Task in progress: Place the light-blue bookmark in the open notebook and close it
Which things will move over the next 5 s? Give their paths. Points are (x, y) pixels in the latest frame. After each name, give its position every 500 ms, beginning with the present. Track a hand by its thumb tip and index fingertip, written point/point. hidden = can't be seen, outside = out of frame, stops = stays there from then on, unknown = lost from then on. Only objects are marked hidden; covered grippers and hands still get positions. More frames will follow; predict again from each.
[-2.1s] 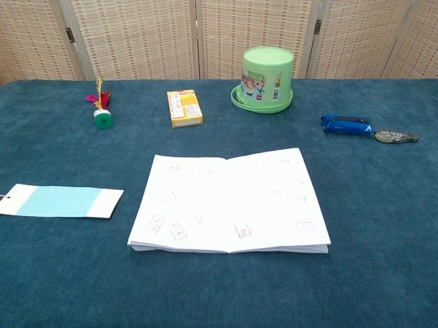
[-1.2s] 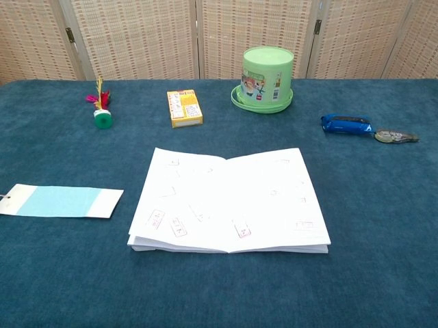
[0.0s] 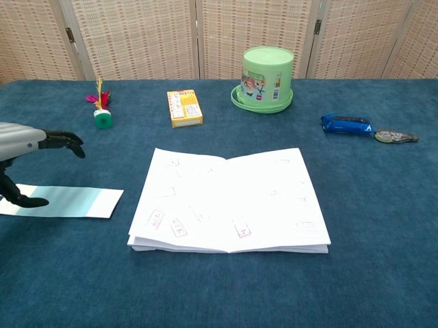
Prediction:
light-blue bookmark with tassel: (60, 202) (60, 202) (60, 202) (60, 202) (60, 202) (60, 200) (57, 192) (59, 156) (133, 139) (194, 142) (229, 138)
left robot hand: (49, 202)/(83, 157) (54, 217)/(87, 174) (55, 222)/(87, 183) (57, 223)/(86, 187) (60, 222)/(86, 187) (62, 218)/(86, 185) (59, 209)/(81, 179) (59, 175)/(83, 144) (119, 160)/(155, 129) (177, 159)/(218, 134) (213, 153)/(249, 131)

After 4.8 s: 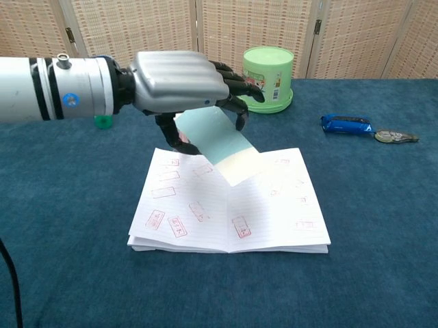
light-blue bookmark with tassel: (217, 136) (246, 140) (257, 177) (266, 200) (265, 203) stops
left robot hand: (201, 152)/(239, 130) (230, 156)/(265, 134) (240, 185)/(279, 167) (245, 202)/(288, 187) (232, 175)/(287, 123) (138, 123)/(171, 63) (47, 112)/(68, 47) outside outside outside outside
right robot hand: outside outside outside outside outside outside outside (356, 169)/(331, 158) (276, 188)/(262, 180) (238, 192)/(224, 183) (231, 191)/(219, 183)

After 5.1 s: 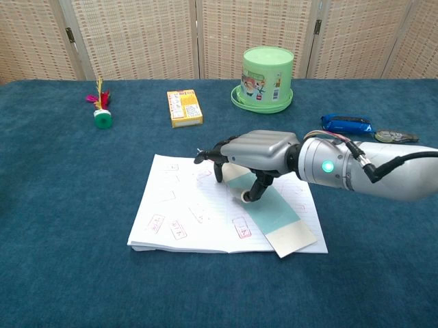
light-blue bookmark with tassel: (265, 203) (269, 204) (270, 204) (270, 204) (270, 204) (267, 200) (264, 197) (262, 194) (259, 191) (257, 202) (257, 202)
right robot hand: (231, 190)/(220, 182) (245, 183)/(233, 174) (285, 194)/(246, 146) (305, 235)/(241, 172) (317, 251)/(248, 189) (300, 251)/(232, 191) (295, 247)/(227, 185) (290, 239)/(223, 175) (283, 235)/(216, 167) (289, 232)/(221, 167) (294, 234)/(228, 173)

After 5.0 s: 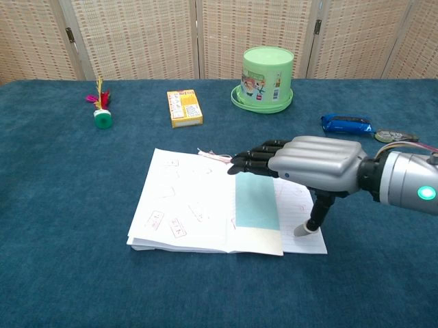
light-blue bookmark with tassel: (257, 202) (254, 201) (252, 201) (252, 201) (252, 201) (252, 201) (250, 199) (248, 199) stops
right robot hand: (294, 234)/(228, 173) (275, 221)/(214, 163) (273, 204)/(225, 160) (284, 173)/(267, 164) (267, 172)/(250, 165) (264, 170)/(248, 163) (254, 171)/(240, 164) (245, 173)/(232, 166) (247, 169)/(231, 161) (251, 200)/(217, 175) (266, 252)/(196, 188)

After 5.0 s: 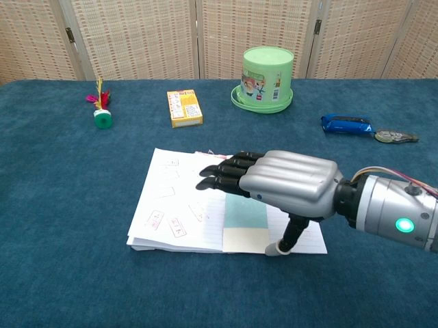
left robot hand: outside outside outside outside (0, 145)/(32, 93) (41, 167)/(79, 120) (83, 198)/(129, 151) (108, 222)/(159, 172) (129, 233)/(181, 183) (140, 235)/(192, 190) (151, 233)/(195, 195)
right robot hand: (266, 252)/(196, 188) (250, 260)/(182, 196) (251, 257)/(185, 195) (273, 249)/(202, 183) (356, 206)/(291, 129) outside outside outside outside outside outside

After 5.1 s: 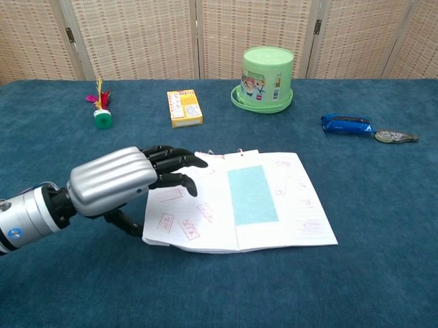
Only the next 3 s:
light-blue bookmark with tassel: (252, 197) (255, 196) (237, 205) (217, 213) (211, 224) stops
white notebook with orange-striped cover: (233, 201) (243, 196) (235, 205) (218, 208) (225, 220) (235, 226) (237, 230)
left robot hand: (153, 232)/(195, 196) (168, 209)/(183, 202) (160, 188)/(177, 178) (151, 183)/(164, 184) (188, 200)/(199, 205) (200, 197)/(246, 168) (160, 158)/(208, 96)

